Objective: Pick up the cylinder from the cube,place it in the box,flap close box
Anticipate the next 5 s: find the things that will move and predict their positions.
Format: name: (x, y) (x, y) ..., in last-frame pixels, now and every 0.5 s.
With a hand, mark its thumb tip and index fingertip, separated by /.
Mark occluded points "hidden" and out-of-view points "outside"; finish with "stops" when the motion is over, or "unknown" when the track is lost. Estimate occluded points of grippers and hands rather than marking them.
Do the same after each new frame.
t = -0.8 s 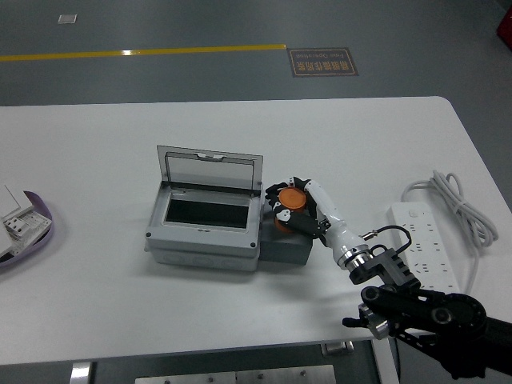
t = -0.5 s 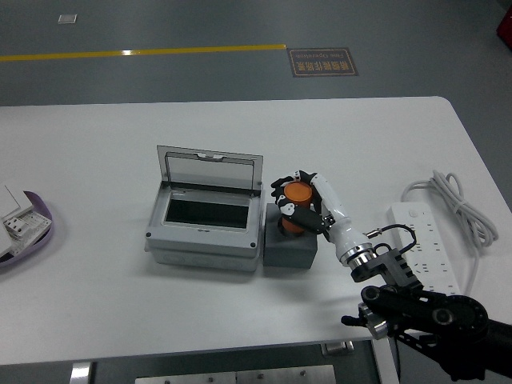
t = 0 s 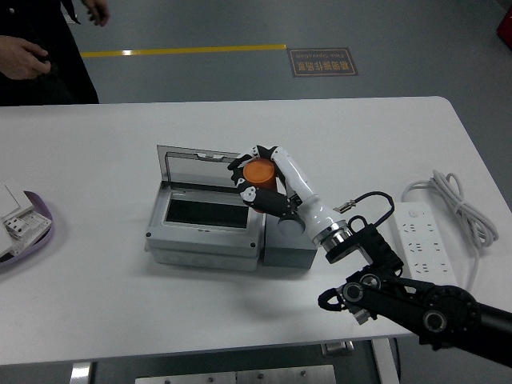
orange cylinder: (261, 185) (200, 182) (203, 187) (209, 198) (215, 208) (215, 213) (219, 216) (218, 213) stops
black and white robot hand: (239, 183)/(232, 175) (174, 194)/(164, 182) (182, 198)/(175, 182) (188, 209)/(182, 193) (192, 218)/(186, 200) (189, 225)/(183, 202) (177, 220)/(184, 188) (170, 194)/(184, 157) (180, 165)/(197, 130) (188, 168)/(204, 136) (187, 196)/(200, 167)
human hand on the left: (47, 54)/(50, 67) (146, 117)/(145, 146) (190, 146)/(159, 182) (190, 148)/(159, 184) (189, 150)/(159, 186) (189, 150)/(159, 186) (189, 150)/(159, 186) (188, 149)/(159, 187) (189, 149)/(159, 187) (190, 150)/(159, 187) (185, 152)/(153, 189)
human hand on the right: (94, 20)/(103, 25) (248, 65)/(260, 77) (242, 154)/(266, 194) (241, 152)/(266, 194) (240, 152)/(266, 193) (241, 152)/(266, 194) (242, 152)/(265, 194) (242, 152)/(265, 194) (242, 151)/(265, 194) (244, 150)/(265, 194) (245, 155)/(269, 193)

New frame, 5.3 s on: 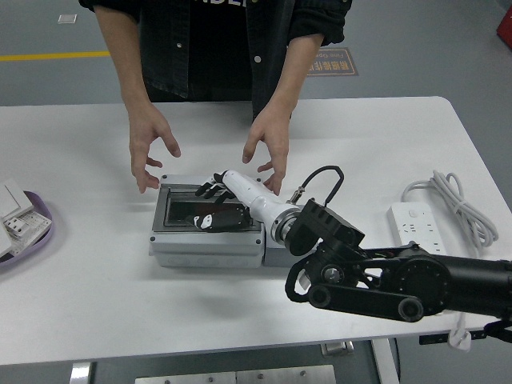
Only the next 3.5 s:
black and white robot hand: (186, 219)/(196, 194) (241, 140)/(250, 120) (334, 125)/(342, 120) (344, 145)/(345, 138) (344, 150)/(349, 143) (340, 146)/(348, 136) (333, 142)/(340, 129) (329, 142)/(336, 130)
human hand on the left: (178, 155)/(143, 192) (36, 47)/(34, 76) outside outside outside outside outside outside
human hand on the right: (245, 162)/(274, 194) (123, 92)/(133, 99) outside outside outside outside outside outside

